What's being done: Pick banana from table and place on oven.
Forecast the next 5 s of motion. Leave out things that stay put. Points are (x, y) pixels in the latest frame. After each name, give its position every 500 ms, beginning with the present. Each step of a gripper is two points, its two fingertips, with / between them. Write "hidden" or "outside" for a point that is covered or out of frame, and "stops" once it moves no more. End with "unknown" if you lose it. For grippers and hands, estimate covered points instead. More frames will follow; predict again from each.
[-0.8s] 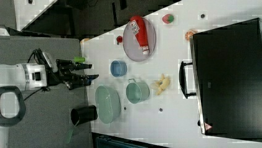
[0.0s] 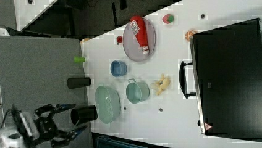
yellow plush peeled banana: (162, 84) (162, 84) (162, 84) (162, 84) (161, 85) (156, 87) (147, 87) (134, 85) (122, 83) (157, 83) (191, 82)
black two-finger gripper: (76, 105)/(87, 126) (103, 96)/(114, 115) (131, 88)/(140, 104) (156, 80)/(164, 94) (163, 80)/(171, 90) (159, 83)/(165, 90) (150, 82)/(156, 88) (137, 79)/(145, 86) (124, 75)/(134, 83) (158, 75)/(167, 84) (193, 76)/(200, 85)

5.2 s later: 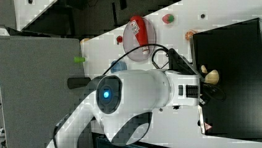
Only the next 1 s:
yellow plush peeled banana: (205, 82) (211, 82) (209, 81)
black two-finger gripper: (207, 76)/(213, 85) (182, 78)/(194, 92) (131, 78)/(150, 95)

